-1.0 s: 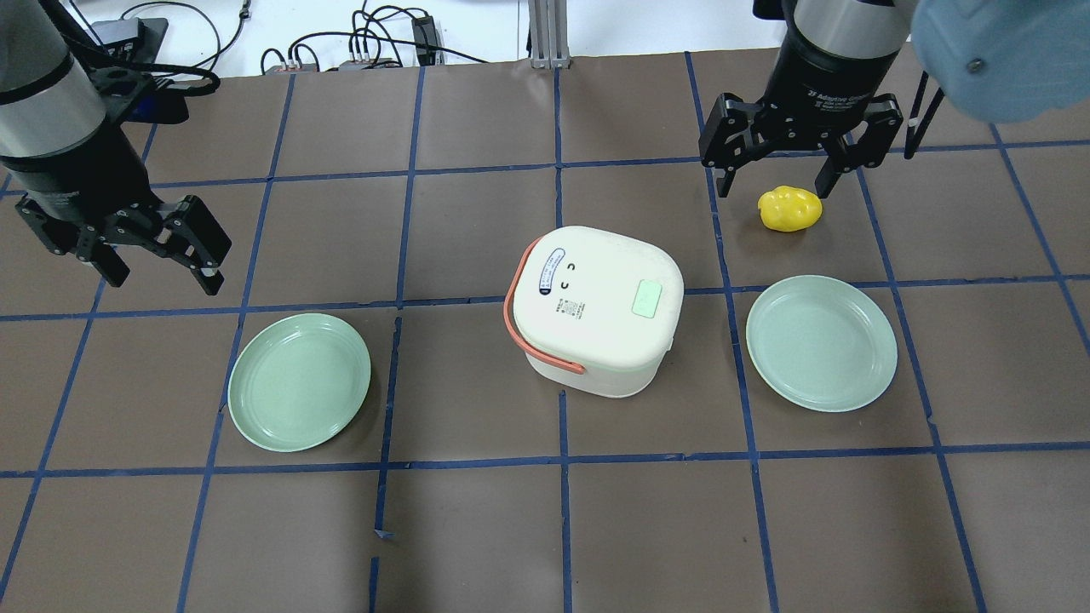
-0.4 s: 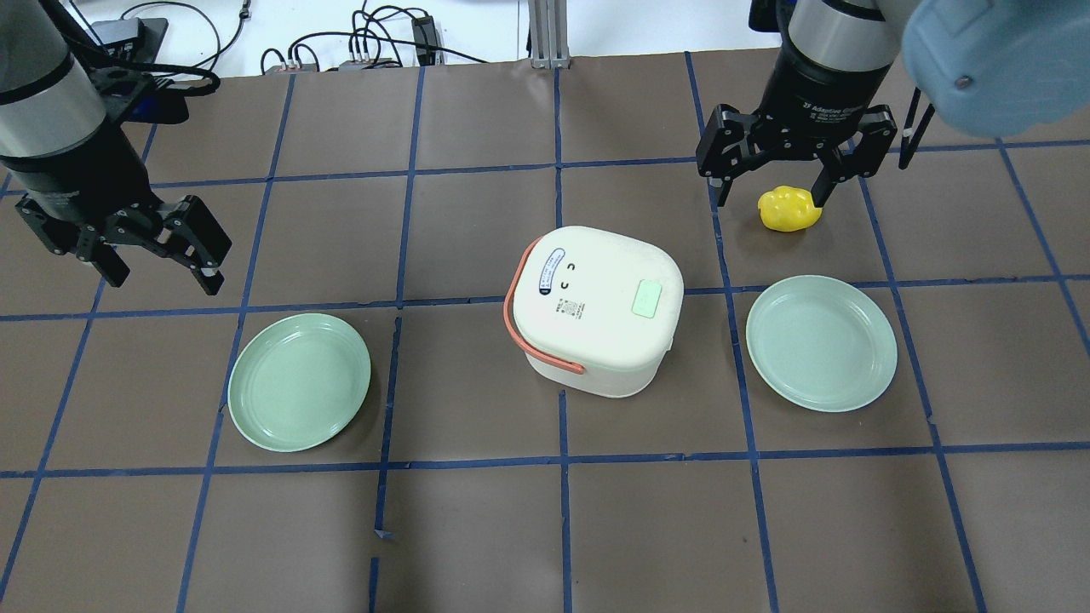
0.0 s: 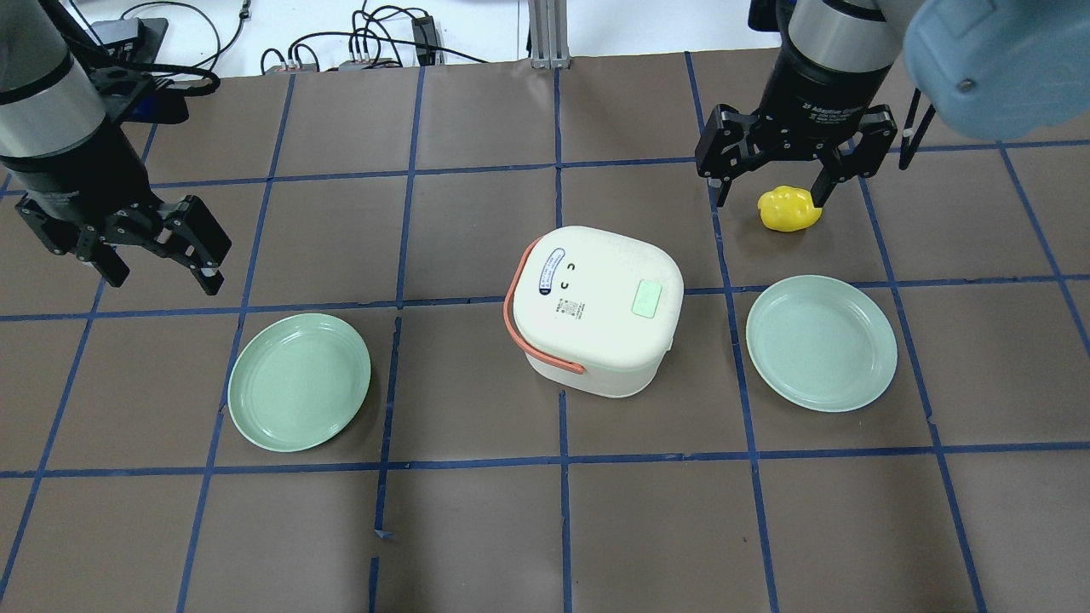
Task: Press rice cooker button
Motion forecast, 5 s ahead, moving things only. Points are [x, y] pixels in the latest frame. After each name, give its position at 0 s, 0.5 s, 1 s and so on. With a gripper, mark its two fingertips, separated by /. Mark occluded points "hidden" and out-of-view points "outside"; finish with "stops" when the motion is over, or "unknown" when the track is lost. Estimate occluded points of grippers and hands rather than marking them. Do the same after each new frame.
robot's right gripper: [716, 201]/[807, 203] [692, 221]/[775, 229] [667, 238]/[684, 240] [649, 247]/[653, 248] [649, 267]/[653, 268] [648, 278]/[653, 279] [647, 286]/[651, 287] [646, 288]/[650, 288] [646, 289]/[650, 290] [646, 289]/[650, 290] [644, 277]/[654, 279]

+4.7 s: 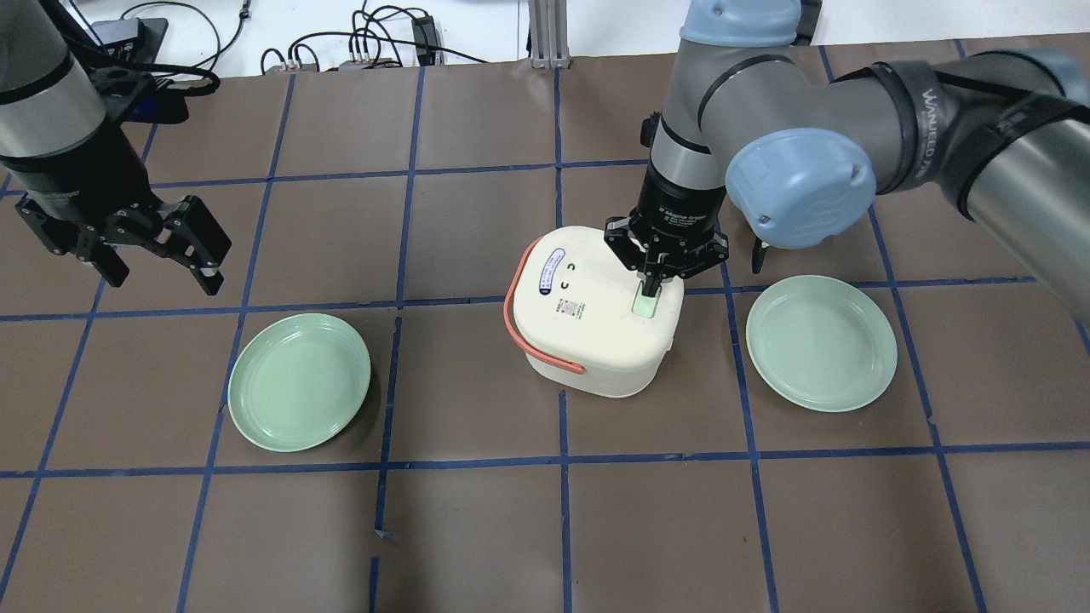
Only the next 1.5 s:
white rice cooker lid: [598, 296] [593, 281] [573, 262] [542, 242]
robot's right gripper: [646, 289]/[650, 290] [642, 252]/[668, 257] [661, 203]/[745, 210] [700, 191]/[787, 194]

